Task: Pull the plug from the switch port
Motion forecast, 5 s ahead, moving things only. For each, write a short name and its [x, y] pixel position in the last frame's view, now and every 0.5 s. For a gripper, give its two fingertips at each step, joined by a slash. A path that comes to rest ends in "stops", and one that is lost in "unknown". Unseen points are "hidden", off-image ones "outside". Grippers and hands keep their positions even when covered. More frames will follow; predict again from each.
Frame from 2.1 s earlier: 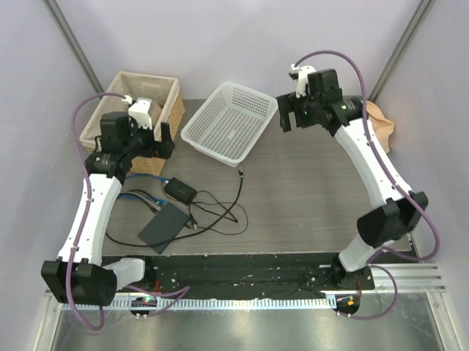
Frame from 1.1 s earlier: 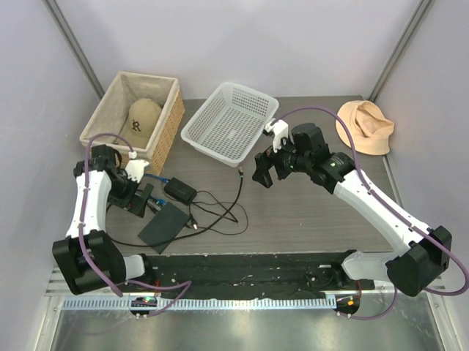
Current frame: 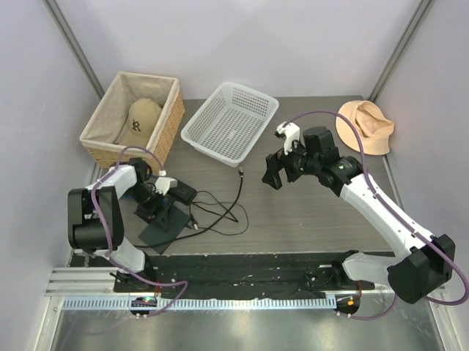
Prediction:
black network switch: [164, 229] [180, 229] [209, 215] [213, 215] [242, 216] [267, 208] [272, 205] stops
black power adapter: [180, 191] [183, 190] [195, 180] [196, 179] [220, 171] [217, 172] [202, 177] stops
thick black network cable: [177, 219] [183, 223] [204, 211] [207, 210] [232, 207] [251, 199] [254, 196] stops
blue network cable: [138, 186] [146, 190] [161, 189] [162, 190] [187, 184] [205, 183] stops
thin black power cord's plug: [190, 219] [204, 221] [231, 208] [235, 209] [265, 210] [288, 201] [292, 197] stops
robot's left gripper: [153, 224]/[167, 230] [167, 224]/[179, 232] [198, 203]/[210, 206] [187, 203]/[203, 208] [223, 213]/[238, 219] [251, 195]/[266, 204] [219, 199]/[230, 210] [197, 192]/[211, 203] [195, 190]/[209, 199] [243, 196]/[251, 208] [273, 201]/[280, 210]
robot's right gripper: [264, 179]/[281, 165] [269, 175]/[287, 163] [276, 171]/[295, 160] [277, 172]/[297, 162] [280, 172]/[299, 163] [287, 182]/[307, 170] [296, 210]/[304, 191] [295, 219]/[293, 204] [288, 215]/[286, 204] [292, 156]/[304, 148] [312, 148]/[328, 148]

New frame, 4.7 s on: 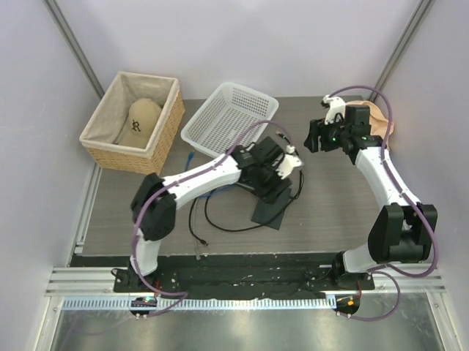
thick black network cable: [254, 196] [254, 196] [252, 194] [242, 194] [224, 192] [217, 205] [213, 216] [213, 216] [213, 217] [220, 229] [227, 238]
blue network cable: [208, 185] [208, 185] [208, 185] [208, 184] [208, 183] [208, 183] [208, 183] [208, 183] [208, 183] [209, 189] [206, 198]
robot's left gripper: [267, 191]/[274, 202] [273, 206]/[280, 215] [278, 217]/[278, 217] [234, 180]/[234, 180] [168, 209]/[169, 209] [147, 213]/[147, 217] [175, 167]/[181, 190] [230, 211]/[230, 211] [250, 220]/[251, 220] [265, 227]/[265, 227] [249, 203]/[249, 204]
robot's right gripper: [304, 144]/[319, 140] [312, 149]/[328, 149] [311, 155]/[327, 155] [311, 148]/[327, 149] [310, 153]/[325, 153] [308, 152]/[324, 153] [306, 159]/[321, 159] [291, 199]/[293, 199] [290, 206]/[291, 206] [290, 203]/[292, 203] [303, 183]/[307, 183]

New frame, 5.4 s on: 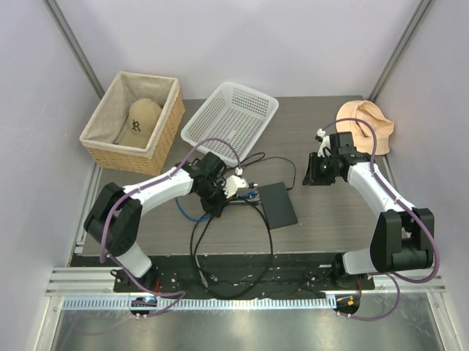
thick black network cable: [232, 245] [221, 233] [215, 227] stops
blue network cable: [204, 205] [206, 192] [207, 186] stops
robot's left gripper: [219, 215]/[220, 216] [214, 195]/[214, 196] [246, 160]/[249, 167] [261, 183]/[263, 183] [269, 189]/[274, 193] [264, 191]/[270, 195] [265, 192]/[270, 196] [267, 192]/[273, 196] stops
robot's right gripper: [304, 183]/[309, 183] [308, 180]/[314, 181] [295, 166]/[304, 164] [302, 165]/[311, 161] [306, 172]/[314, 167] [301, 187]/[306, 178] [293, 202]/[293, 192] [288, 196]/[289, 189] [286, 194]/[285, 188] stops

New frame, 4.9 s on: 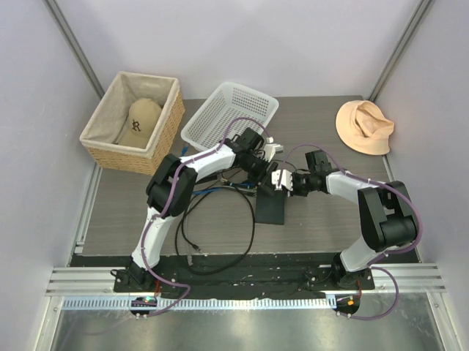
thin black power cord's plug: [288, 191] [288, 191] [289, 192] [289, 193] [289, 193] [290, 193] [299, 190] [305, 177] [302, 133] [296, 132] [295, 138]
robot's left gripper: [269, 193]/[274, 196] [271, 196]/[271, 196] [271, 196]/[271, 196] [272, 197]/[272, 197] [273, 197]/[273, 197] [273, 197]/[273, 198] [273, 198]/[274, 198] [273, 196]/[273, 196] [239, 177]/[247, 185] [266, 154]/[276, 169] [278, 147]/[291, 157]
robot's right gripper: [285, 191]/[284, 190] [285, 192]/[285, 190] [287, 194]/[286, 192] [287, 194]/[287, 193] [289, 195]/[289, 194] [287, 195]/[288, 193] [298, 199]/[298, 198] [312, 188]/[313, 186] [304, 128]/[305, 128] [284, 135]/[284, 136] [284, 132]/[285, 133]

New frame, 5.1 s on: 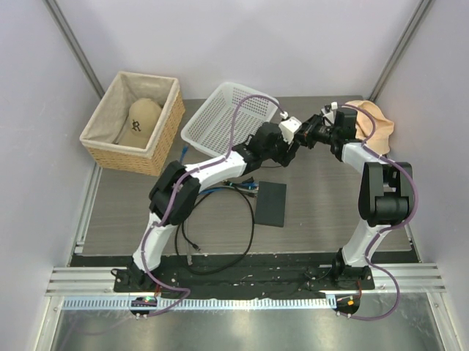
black network switch: [270, 204] [270, 204] [270, 204] [270, 204] [270, 204] [270, 204] [271, 204] [272, 205] [289, 202] [292, 202] [292, 202]
thick black network cable: [215, 227] [215, 227] [215, 227] [215, 227] [215, 227] [215, 227] [216, 227] [216, 227] [233, 230] [237, 231] [237, 232]
blue network cable: [207, 186] [207, 186] [207, 186] [207, 186] [207, 186] [207, 186] [207, 186] [207, 186] [217, 191] stops
thin black power cord's plug: [295, 139] [273, 161] [190, 179] [159, 193] [159, 197] [160, 204] [161, 203] [162, 203] [179, 219] [183, 227] [183, 228]
robot's left gripper: [283, 146]/[295, 156] [280, 162]/[280, 163] [186, 156]/[186, 157] [161, 158]/[177, 171] [216, 170]/[228, 180] [242, 185]/[249, 190] [225, 172]/[235, 176] [225, 173]/[234, 177] [227, 177]/[237, 180] [226, 180]/[236, 183] [222, 177]/[233, 183]
robot's right gripper: [284, 134]/[285, 135] [297, 122]/[300, 138] [307, 116]/[314, 130] [306, 133]/[320, 142] [287, 167]/[302, 159] [268, 209]/[272, 195] [249, 209]/[250, 199] [255, 214]/[254, 205] [273, 215]/[272, 206] [266, 210]/[269, 197] [263, 201]/[264, 198]

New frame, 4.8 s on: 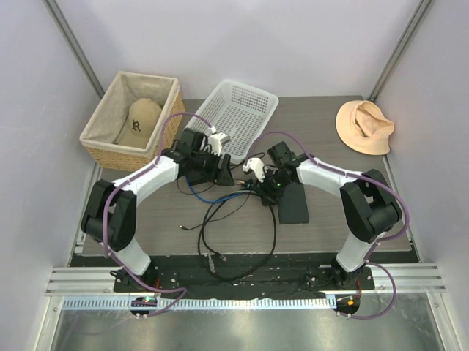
white plastic basket: [232, 120] [232, 120] [232, 120] [244, 119] [250, 118] stops
robot's left gripper: [224, 178]/[234, 183] [209, 169]/[220, 173] [187, 138]/[201, 143] [206, 156]/[217, 164] [245, 166]/[253, 172] [243, 154]/[253, 159] [222, 156]/[231, 159] [270, 174]/[278, 181] [267, 176]/[276, 183] [268, 191]/[276, 197] [261, 189]/[270, 193]
robot's right gripper: [264, 204]/[267, 195] [250, 184]/[250, 184] [204, 158]/[204, 158] [243, 156]/[251, 149] [272, 179]/[281, 172] [283, 177]/[293, 172] [284, 183]/[293, 178] [286, 197]/[292, 195] [287, 197]/[293, 194] [290, 191]/[296, 188] [288, 191]/[293, 189]

